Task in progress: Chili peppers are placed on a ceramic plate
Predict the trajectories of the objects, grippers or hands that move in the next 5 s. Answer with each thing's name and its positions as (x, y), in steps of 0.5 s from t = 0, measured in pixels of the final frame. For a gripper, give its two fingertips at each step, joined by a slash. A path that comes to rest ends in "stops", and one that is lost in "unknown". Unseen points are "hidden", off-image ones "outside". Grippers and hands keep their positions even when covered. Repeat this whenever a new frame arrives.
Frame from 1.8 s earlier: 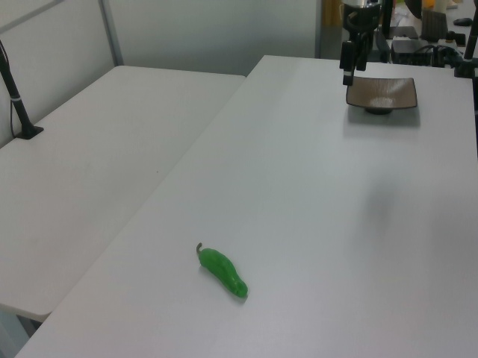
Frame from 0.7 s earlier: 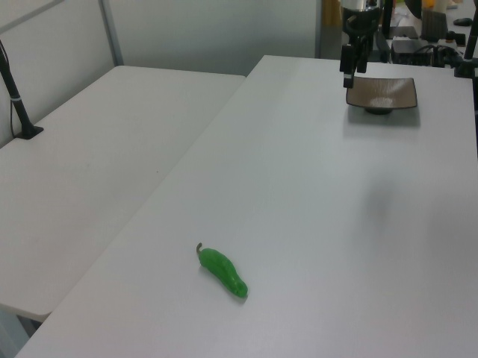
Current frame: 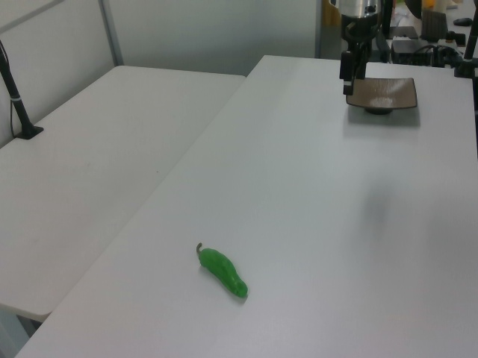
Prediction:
green chili pepper: (223, 271) (223, 271) (223, 271) (223, 271) (223, 271) (223, 271) (223, 271) (223, 271) (219, 270) (218, 255) (240, 237)
gripper: (360, 80)/(348, 95) (346, 96)/(330, 110) (322, 128)/(299, 141) (290, 157)/(260, 164) (257, 193)/(222, 194) (245, 232)/(210, 234) (242, 260)/(207, 265) (235, 268)/(207, 272) (223, 268)/(211, 270) (219, 252)/(208, 255) (243, 236)/(234, 242)

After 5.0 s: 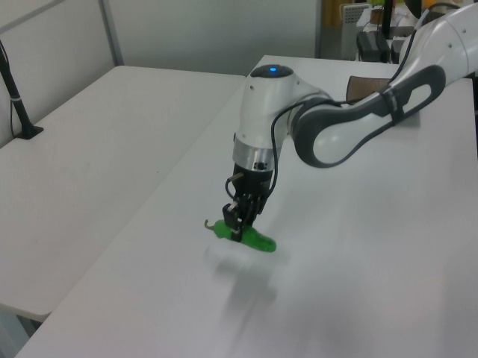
green chili pepper: (243, 236) (271, 198) (291, 157) (304, 122) (321, 104) (338, 88) (349, 78) (362, 75) (374, 89) (376, 97) (374, 96)
gripper: (245, 234)/(237, 239) (272, 197)/(267, 204) (291, 156)/(287, 163) (304, 122)/(301, 129) (321, 102)/(319, 109) (337, 88)/(338, 93) (349, 77)/(351, 82) (360, 75)/(363, 81) (374, 74)/(380, 79) (369, 68)/(385, 80) (370, 69)/(386, 80)

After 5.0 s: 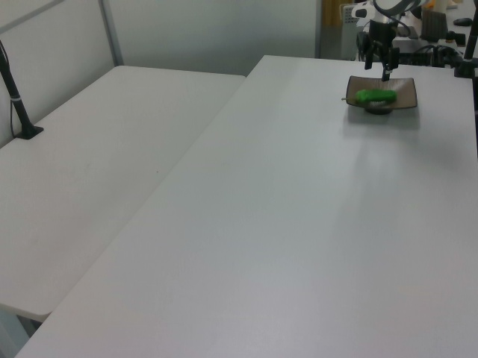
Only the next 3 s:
gripper: (370, 69)/(386, 80) (368, 63)/(381, 73) (365, 58)/(375, 69) (357, 66)/(357, 79) (355, 80)/(349, 95) (353, 85)/(344, 101) (351, 83)/(342, 99)

